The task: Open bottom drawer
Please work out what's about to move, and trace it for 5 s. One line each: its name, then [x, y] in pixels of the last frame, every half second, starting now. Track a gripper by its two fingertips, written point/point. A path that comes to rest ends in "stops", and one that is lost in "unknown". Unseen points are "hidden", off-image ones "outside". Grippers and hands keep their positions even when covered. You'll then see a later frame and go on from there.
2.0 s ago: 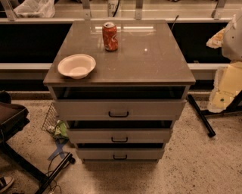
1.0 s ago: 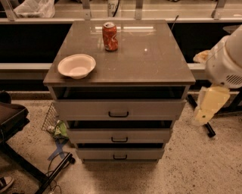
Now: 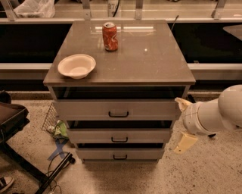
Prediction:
robot gripper with yellow fingers: [175, 99]/[175, 152] [172, 104]/[172, 156] [165, 116]/[166, 164] [161, 122]/[162, 167] [158, 128]/[162, 171] [158, 133]/[162, 174] [157, 137]/[161, 177] [153, 140]/[158, 177] [149, 142]/[154, 177] [149, 144]/[154, 177] [148, 146]/[153, 178]

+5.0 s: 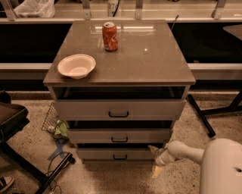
gray drawer with black handle: [120, 152] [120, 152] [120, 152] [120, 153] [120, 154] [120, 157] [120, 158] [120, 160] [119, 162] [119, 163] [119, 164]
robot gripper with yellow fingers: [148, 146]/[153, 178] [146, 145]/[149, 176] [143, 147]/[146, 174] [142, 147]/[142, 164] [141, 151]/[141, 162] [140, 156]/[141, 164] [141, 159]/[142, 166] [143, 164]/[144, 170] [143, 167]/[145, 173] [145, 172]/[146, 177] [148, 184]/[149, 187]

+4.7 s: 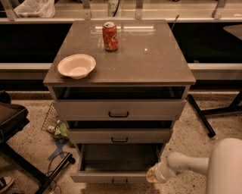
gray drawer with black handle: [119, 164] [119, 165] [119, 165] [119, 165] [119, 165] [119, 165] [119, 165] [119, 166] [119, 169] [119, 172] [119, 174]
robot gripper with yellow fingers: [146, 176]/[147, 180] [149, 188]/[150, 190] [150, 187]/[151, 189] [151, 179]/[152, 181] [151, 171]/[152, 174] [143, 164]/[144, 167] [140, 163]/[142, 166] [140, 167]/[141, 171] [139, 175]/[140, 179] [139, 183]/[141, 186] [140, 187]/[141, 190]

